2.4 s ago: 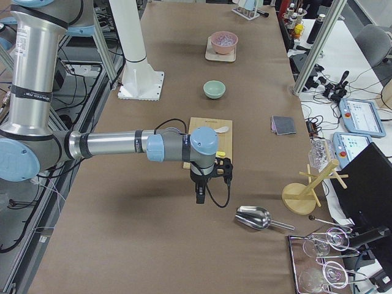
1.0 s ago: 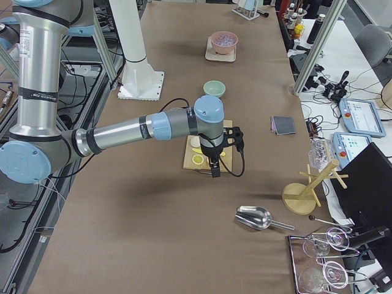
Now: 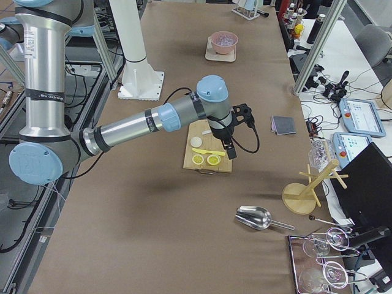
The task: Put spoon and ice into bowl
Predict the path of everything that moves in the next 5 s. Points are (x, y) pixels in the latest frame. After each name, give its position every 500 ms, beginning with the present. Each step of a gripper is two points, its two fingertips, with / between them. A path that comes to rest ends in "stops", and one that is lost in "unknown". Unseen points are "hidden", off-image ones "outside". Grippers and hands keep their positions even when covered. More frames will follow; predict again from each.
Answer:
robot's left gripper: outside (232, 6)/(228, 10) (228, 18)/(225, 21) (226, 29)/(223, 33) (227, 33)/(225, 37) (228, 34)/(226, 38) (228, 36)/(226, 40) (227, 37)/(225, 41) stops
robot's right gripper: (224, 139)/(232, 157) (230, 125)/(234, 141) (230, 117)/(231, 133) stops

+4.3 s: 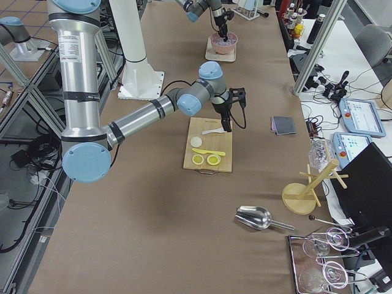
clear ice cube: (225, 40) (226, 40) (226, 39) (227, 42) (229, 45) (223, 59) hidden hidden hidden hidden hidden
robot's left gripper: (226, 39)/(224, 42) (226, 39)/(225, 41) (226, 38)/(225, 39) (228, 38)/(227, 39) (231, 42)/(230, 42) (223, 58)/(223, 58) (218, 75)/(218, 75) (217, 79)/(217, 79) (217, 70)/(215, 73) (227, 39)/(223, 42) (235, 11)/(230, 16)
robot's right gripper: (229, 116)/(230, 131) (229, 116)/(230, 131) (229, 116)/(230, 131) (229, 116)/(230, 130) (229, 116)/(230, 130) (229, 116)/(230, 131) (229, 116)/(229, 131) (228, 116)/(229, 131) (228, 115)/(229, 130) (225, 114)/(227, 128) (216, 116)/(219, 128)

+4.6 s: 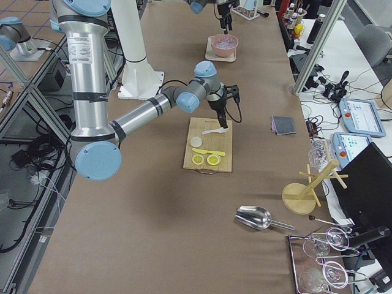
white spoon: (217, 130) (217, 130) (217, 130) (217, 130) (217, 130) (217, 130) (217, 130) (217, 127) (216, 112) (212, 92) (211, 83)
robot's left gripper: (230, 32)/(225, 35) (235, 9)/(229, 15) stops
robot's right gripper: (224, 114)/(226, 128) (214, 116)/(217, 127) (211, 119)/(213, 129) (214, 125)/(216, 133) (214, 126)/(216, 134) (213, 128)/(214, 135) (211, 129)/(212, 134) (211, 128)/(211, 131) (214, 110)/(214, 113) (209, 86)/(209, 88) (203, 86)/(204, 87)

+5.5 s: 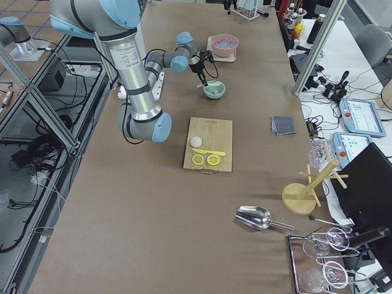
robot's left gripper: (235, 9)/(229, 14) (235, 9)/(229, 14) (232, 10)/(227, 16) (227, 8)/(222, 13) outside/(216, 2) outside outside stops
robot's right gripper: (205, 84)/(206, 86) (207, 78)/(209, 87) (222, 77)/(224, 88) (236, 88)/(240, 99) (238, 124)/(245, 137) (229, 171)/(238, 188) (215, 198)/(221, 220) (209, 198)/(215, 220) (213, 190)/(216, 211) (214, 187)/(217, 208) (213, 186)/(217, 207)

